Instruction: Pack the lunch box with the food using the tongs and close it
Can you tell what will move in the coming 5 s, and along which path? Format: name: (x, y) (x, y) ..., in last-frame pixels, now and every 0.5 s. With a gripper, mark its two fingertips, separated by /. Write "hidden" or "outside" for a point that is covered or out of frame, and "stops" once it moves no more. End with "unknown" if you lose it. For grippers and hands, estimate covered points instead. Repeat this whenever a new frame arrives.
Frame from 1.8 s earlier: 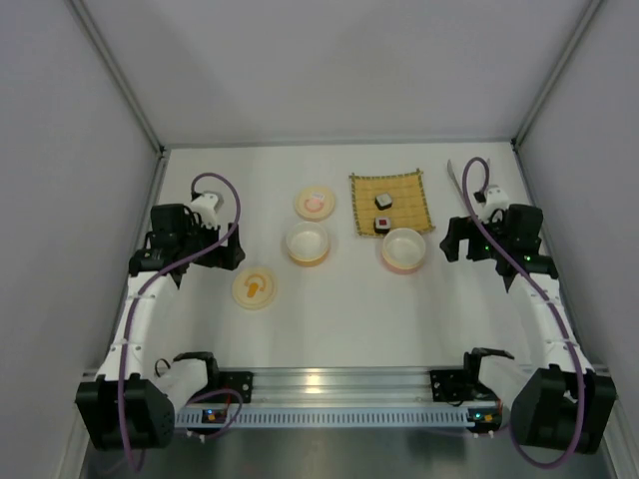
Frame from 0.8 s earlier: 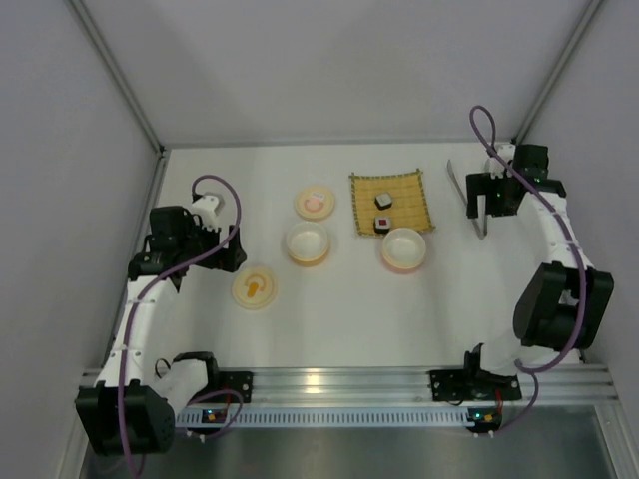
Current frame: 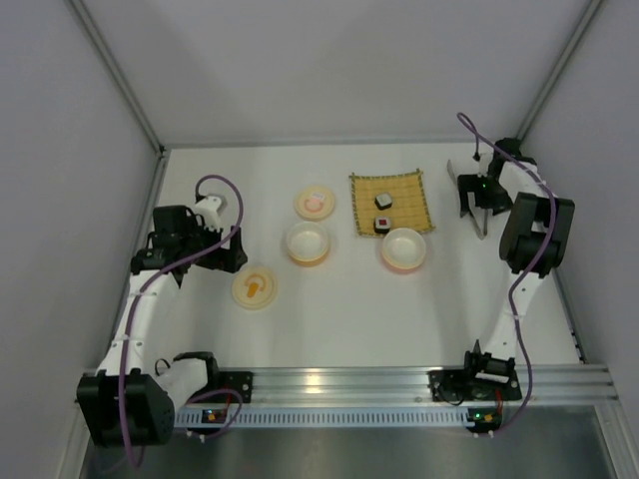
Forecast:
metal tongs: (474, 198) (475, 198) (483, 192) (490, 187) (486, 188) (433, 218) (383, 246) (370, 255) (368, 262) (370, 267) (368, 268)
robot's left gripper: (217, 251)/(247, 258) (217, 252)/(247, 259) (217, 252)/(247, 259) (217, 251)/(247, 259) (219, 251)/(249, 259) (231, 237)/(256, 260) (293, 234)/(296, 277) (341, 249)/(335, 287) (350, 252)/(345, 279) (348, 255)/(346, 271) (347, 258)/(346, 268)
robot's right gripper: (462, 216)/(492, 215) (462, 203)/(488, 202) (467, 209)/(479, 208) (483, 192)/(491, 190) (480, 195)/(487, 192) (445, 209)/(449, 207) (377, 255)/(380, 253) (362, 263)/(364, 262) (358, 268)/(359, 267) (358, 277)/(358, 276) (358, 280)/(359, 276)

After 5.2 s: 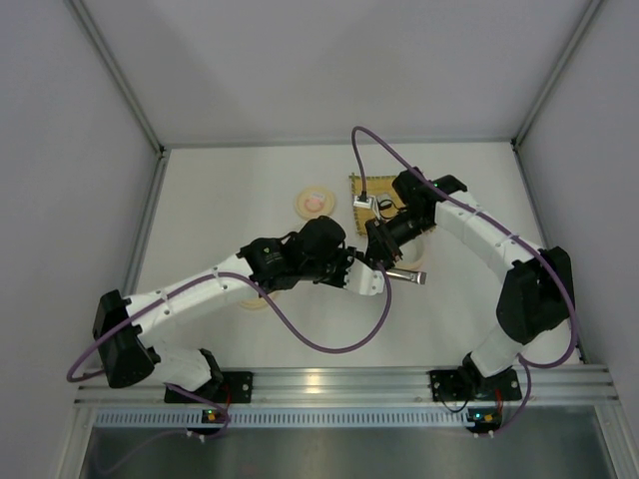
metal tongs: (367, 267) (368, 266) (379, 245) (414, 218) (417, 208) (416, 201) (412, 200) (409, 203) (408, 205) (407, 207) (383, 201)
sushi piece with pale centre: (383, 201) (383, 201) (383, 201) (383, 201) (383, 201) (383, 201) (383, 201) (383, 201) (383, 201) (384, 200) (353, 194)
robot's left gripper: (347, 259)/(345, 269) (348, 251)/(345, 273) (328, 208)/(334, 250) (226, 192)/(257, 216) (215, 231)/(240, 235) (217, 238)/(242, 242) (215, 236)/(241, 240) (217, 241)/(243, 245) stops
robot's right gripper: (359, 280)/(359, 277) (359, 280)/(360, 278) (369, 255)/(370, 254) (407, 230)/(413, 226) (416, 213)/(432, 207) (412, 210)/(429, 204) (407, 210)/(424, 204) (405, 213)/(421, 207) (402, 214)/(416, 208) (405, 216)/(413, 212) (384, 201)/(392, 195)

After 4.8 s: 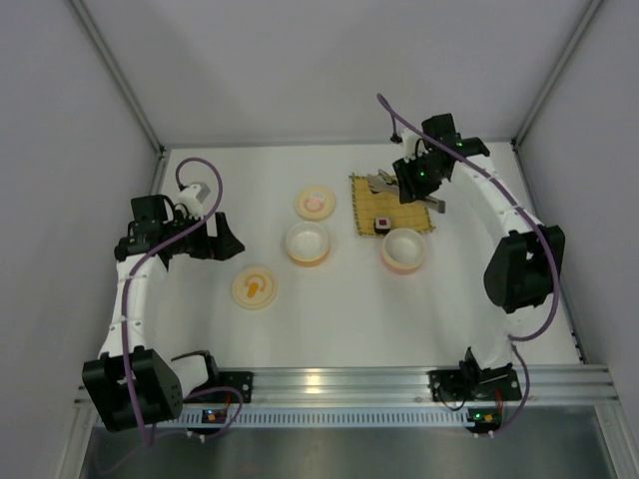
metal tongs: (403, 192) (345, 218) (341, 231) (338, 238) (351, 222) (390, 219) (410, 228) (407, 228) (407, 221) stops
sushi piece with pale centre: (377, 185) (307, 212) (308, 232) (309, 245) stops
robot's right gripper: (400, 202)/(409, 197) (346, 230)/(352, 222) (340, 245)/(346, 237) (340, 251)/(347, 241) (341, 248)/(351, 236) (407, 224)/(423, 218) (404, 240)/(421, 236) (401, 238)/(417, 234) (402, 233)/(414, 230) (398, 226)/(412, 222) (400, 228)/(416, 224)

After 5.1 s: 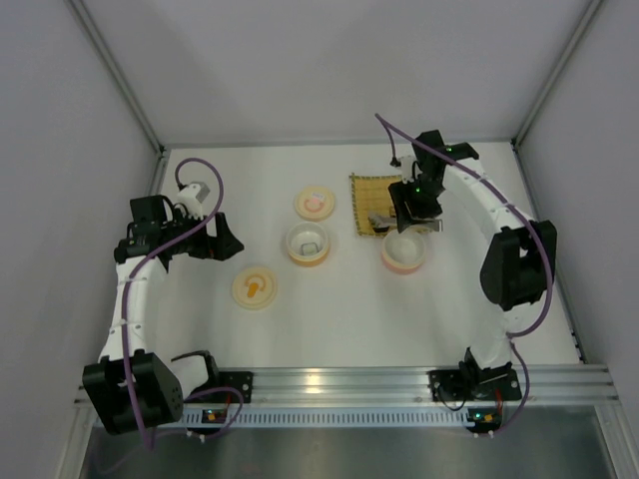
metal tongs: (403, 222) (403, 225) (403, 217) (422, 209) (439, 239) (440, 250) (439, 248) (437, 244) (444, 225) (474, 205) (488, 209)
sushi piece with red centre: (380, 225) (380, 224) (379, 216) (389, 200) (402, 229) (405, 245) stops
robot's right gripper: (400, 231)/(415, 226) (400, 234)/(412, 230) (400, 225)/(409, 222) (426, 213)/(435, 209) (438, 251)/(446, 245) (439, 261)/(447, 255) (436, 259)/(445, 252) (434, 260)/(446, 251) (429, 236)/(443, 227) (464, 213)/(481, 209) (477, 219)/(493, 218)

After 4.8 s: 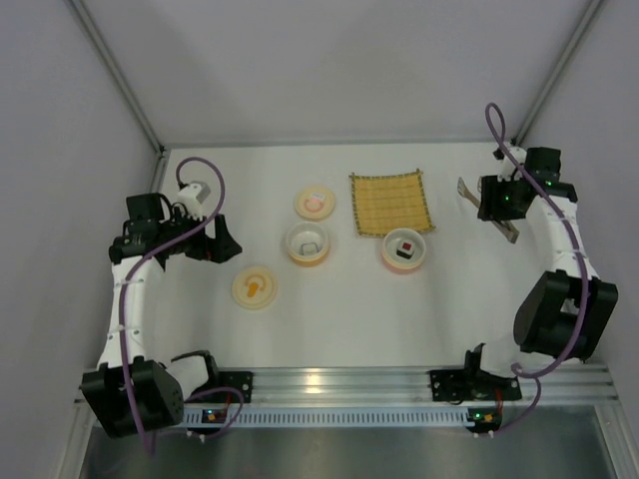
metal tongs: (489, 209) (485, 211) (480, 217) stops
round cream lid with orange tab: (255, 287) (255, 287) (255, 287) (255, 287) (255, 287) (255, 287) (255, 287) (260, 288) (270, 289) stops
robot's left gripper: (214, 242)/(241, 248) (215, 242)/(241, 248) (215, 244)/(241, 249) (214, 257)/(238, 266) (226, 264)/(235, 267) (236, 268)/(245, 271) (231, 276)/(238, 279) (245, 281)/(248, 282) (253, 279)/(255, 280) stops
robot's right gripper: (480, 216)/(496, 214) (473, 221)/(491, 220) (468, 226)/(495, 224) (463, 215)/(493, 211) (377, 240)/(395, 215) (339, 264)/(350, 241) (312, 267)/(322, 243) (288, 268)/(296, 255) (280, 293)/(290, 282) (266, 287)/(279, 276) (263, 288)/(277, 277)

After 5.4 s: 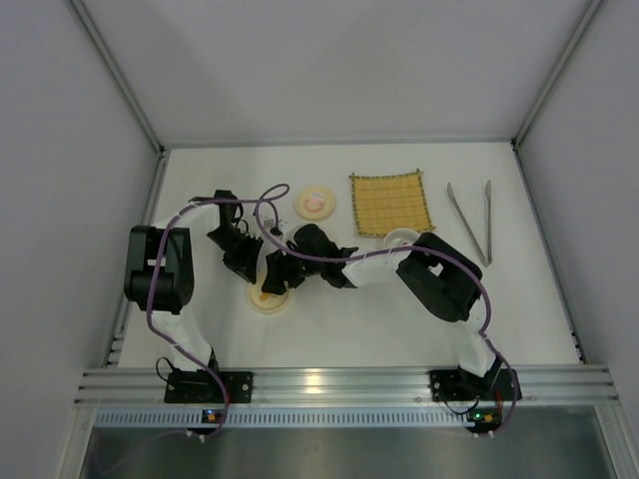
round cream lid with orange tab: (269, 292) (270, 292) (273, 292) (271, 289) (271, 289) (271, 289) (271, 288) (271, 286) (273, 268) (281, 246) (296, 231)
robot's left gripper: (253, 281)/(255, 282) (253, 281)/(256, 282) (253, 282)/(256, 282) (231, 247)/(255, 259) (248, 242)/(257, 269) (271, 283)/(260, 307) (276, 281)/(269, 294) (275, 282)/(272, 288) (273, 276)/(273, 276) (286, 207)/(286, 208) (297, 222)/(297, 222)
robot's right gripper: (262, 290)/(274, 280) (260, 296)/(271, 287) (258, 300)/(268, 289) (300, 243)/(310, 226) (386, 224)/(403, 208) (412, 224)/(429, 215) (413, 230)/(430, 221) (412, 233)/(428, 223) (411, 235)/(430, 223) (413, 233)/(435, 222) (415, 239)/(438, 227)

